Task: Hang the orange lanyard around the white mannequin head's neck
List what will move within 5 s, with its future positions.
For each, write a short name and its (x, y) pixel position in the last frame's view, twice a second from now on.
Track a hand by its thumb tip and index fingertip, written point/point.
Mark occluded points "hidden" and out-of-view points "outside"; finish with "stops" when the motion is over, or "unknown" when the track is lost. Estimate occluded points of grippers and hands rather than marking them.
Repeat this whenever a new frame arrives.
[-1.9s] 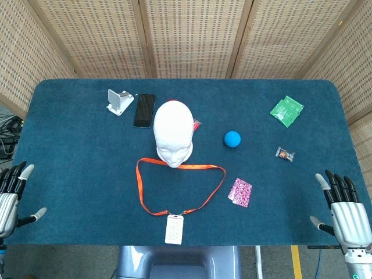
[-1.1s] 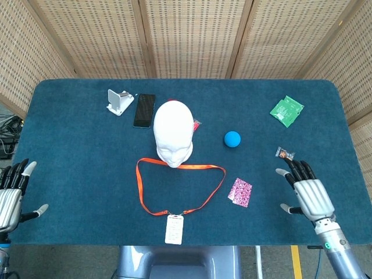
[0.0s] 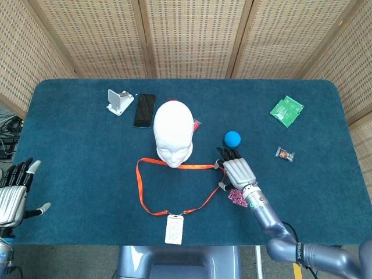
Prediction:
left hand: (50, 203)/(40, 161) (50, 203)/(40, 160) (50, 202)/(39, 160) (50, 202)/(39, 160) (55, 191)/(45, 149) (80, 175)/(82, 145) (122, 166)/(126, 149) (142, 164)/(146, 153) (147, 163)/(150, 156) (149, 162)/(151, 157) (150, 163)/(152, 159)
right hand: (220, 184)/(216, 167) (219, 175)/(217, 164) (219, 174)/(218, 166) (221, 171)/(220, 167) (220, 173)/(219, 169) (219, 176)/(218, 171) stops

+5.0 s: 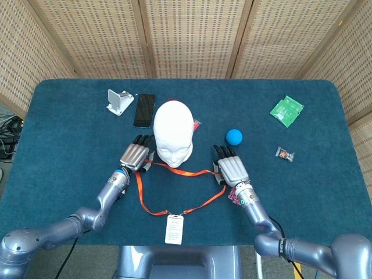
orange lanyard with white badge: (178, 199) (178, 199) (177, 201) (175, 202) (175, 197) (183, 174) (186, 155) (185, 145) (184, 138) stops
left hand: (150, 163)/(152, 159) (150, 162)/(151, 158) (141, 166)/(142, 161) (133, 169)/(135, 164) (134, 155)/(136, 150) (136, 141)/(137, 136) (135, 128)/(136, 123) (134, 116)/(135, 112) (132, 106)/(133, 102) (131, 105)/(132, 101) (140, 108)/(130, 75)
right hand: (216, 176)/(216, 171) (216, 176)/(216, 171) (216, 183)/(216, 179) (214, 190)/(213, 185) (215, 175)/(214, 170) (227, 154)/(227, 150) (231, 141)/(230, 136) (225, 127)/(225, 123) (223, 113)/(223, 109) (225, 107)/(226, 103) (219, 113)/(223, 76)

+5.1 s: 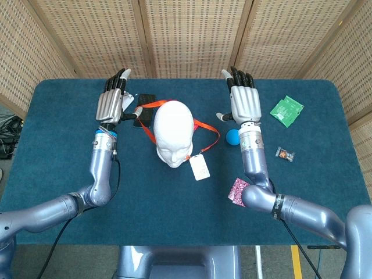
orange lanyard with white badge: (182, 137) (176, 149) (176, 149) (176, 149) (176, 149) (176, 149) (176, 149) (176, 149) (174, 150) (173, 159) (173, 168)
left hand: (141, 108)/(130, 70) (135, 112)/(121, 67) (106, 130)/(94, 85) (71, 158)/(55, 115) (57, 174)/(38, 131) stops
right hand: (217, 115)/(223, 71) (223, 116)/(229, 71) (248, 129)/(254, 87) (260, 154)/(254, 127) (243, 175)/(230, 154) (222, 183)/(209, 164) (209, 186)/(198, 169) (208, 184)/(198, 166) (208, 185)/(202, 172) (204, 201)/(196, 189) (197, 212)/(189, 203)

